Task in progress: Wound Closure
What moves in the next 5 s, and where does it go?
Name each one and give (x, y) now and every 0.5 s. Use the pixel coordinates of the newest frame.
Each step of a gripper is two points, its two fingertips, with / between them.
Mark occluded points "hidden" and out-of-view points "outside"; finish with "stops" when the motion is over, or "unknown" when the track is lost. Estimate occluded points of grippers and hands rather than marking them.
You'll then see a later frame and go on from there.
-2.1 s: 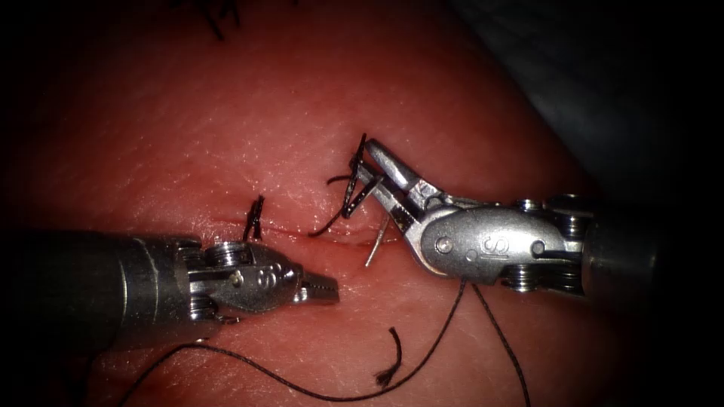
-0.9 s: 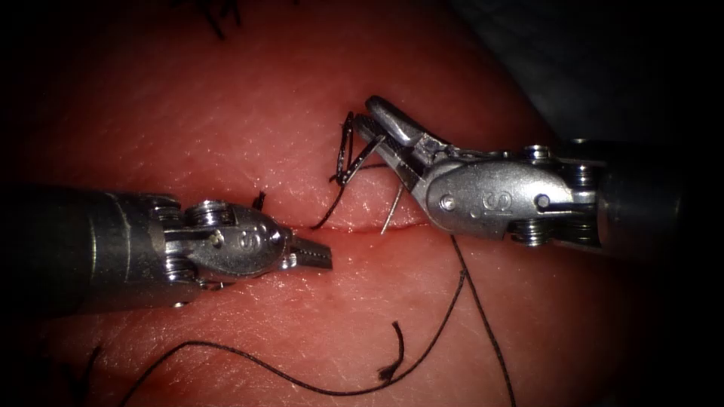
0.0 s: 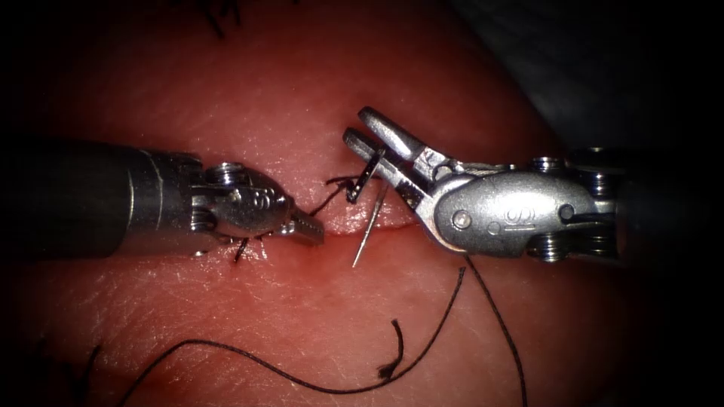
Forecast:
curved suture needle: (369, 208) (364, 211) (349, 214) (328, 198) (305, 194) (283, 202) (281, 199) (285, 194) (289, 190) (289, 188) (295, 190)
black suture thread: (398, 230) (394, 231) (386, 233) (381, 230) (372, 225) (362, 219) (365, 215) (371, 211) (376, 207) (379, 205) (383, 205)
left gripper: (324, 228)/(321, 240) (297, 235)/(294, 244) (285, 233)/(282, 240) (283, 224)/(274, 257) (279, 212)/(268, 263) (272, 205)/(264, 258) (271, 239)/(266, 280) (272, 284)/(270, 310) (274, 319)/(274, 332) (283, 311)/(283, 326) (291, 308)/(291, 322)
right gripper: (362, 112)/(346, 135) (359, 115)/(343, 138) (342, 119)/(327, 142) (319, 106)/(304, 128) (295, 107)/(281, 128) (271, 120)/(258, 141) (266, 119)/(254, 140) (267, 113)/(255, 135) (268, 107)/(257, 129) (271, 98)/(262, 120) (276, 100)/(268, 122)

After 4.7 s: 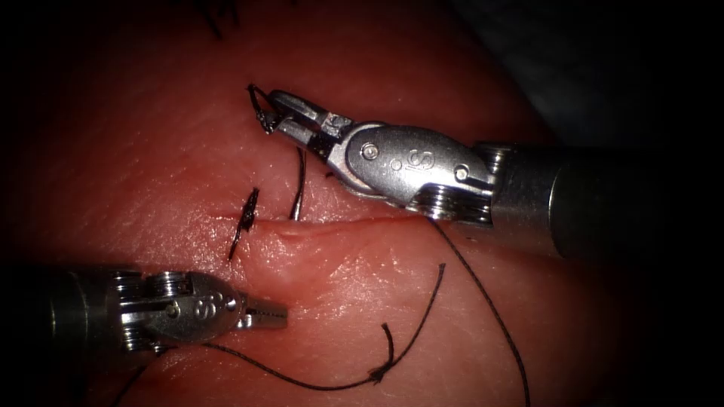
curved suture needle: (290, 188) (298, 192) (307, 196) (316, 200) (318, 199) (317, 198) (314, 199) (312, 205) (306, 211) (302, 220) (302, 244)
black suture thread: (380, 203) (385, 205) (389, 207) (394, 209) (394, 208) (394, 205) (392, 203) (391, 203) (387, 205) (385, 211) (383, 224)
left gripper: (286, 309)/(286, 323) (295, 307)/(295, 322) (304, 306)/(303, 320) (312, 304)/(311, 319) (312, 306)/(311, 321) (311, 308)/(311, 324) (306, 312)/(306, 327) (305, 316)/(304, 330) (308, 320)/(307, 334) (309, 324)/(309, 337) (310, 331)/(310, 343)
right gripper: (273, 95)/(264, 116) (279, 104)/(271, 126) (285, 112)/(278, 135) (292, 121)/(285, 145) (293, 113)/(285, 135) (291, 104)/(283, 125) (286, 102)/(279, 122) (285, 111)/(279, 130) (276, 125)/(270, 143) (268, 144)/(263, 161) (266, 174)/(262, 192)

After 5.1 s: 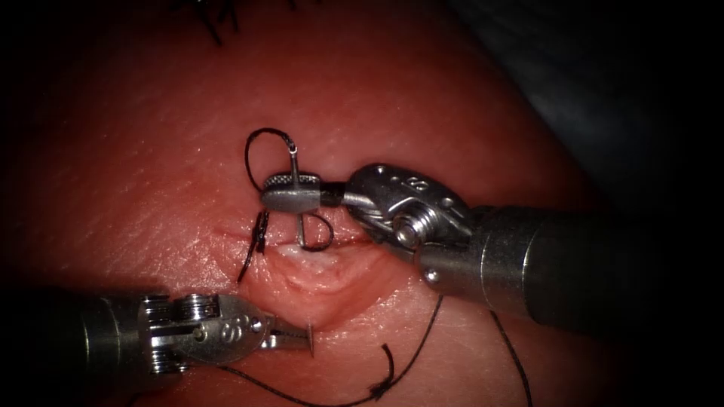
curved suture needle: (302, 250) (302, 283) (303, 281) (305, 256) (305, 250) (304, 245) (303, 262) (302, 293) (302, 294) (304, 272) (314, 255)
left gripper: (310, 332)/(310, 345) (304, 332)/(304, 345) (302, 326)/(302, 339) (303, 317)/(303, 330) (302, 317)/(302, 331) (301, 318)/(301, 332) (302, 320)/(301, 334) (303, 322)/(302, 336) (301, 318)/(300, 332) (307, 307)/(301, 332) (313, 286)/(307, 333)
right gripper: (266, 181)/(262, 199) (269, 223)/(266, 240) (274, 222)/(267, 250) (281, 192)/(268, 239) (279, 176)/(269, 210) (277, 160)/(270, 181) (277, 176)/(272, 192) (278, 213)/(274, 228) (278, 217)/(270, 243) (314, 169)/(299, 208) (333, 150)/(315, 193)

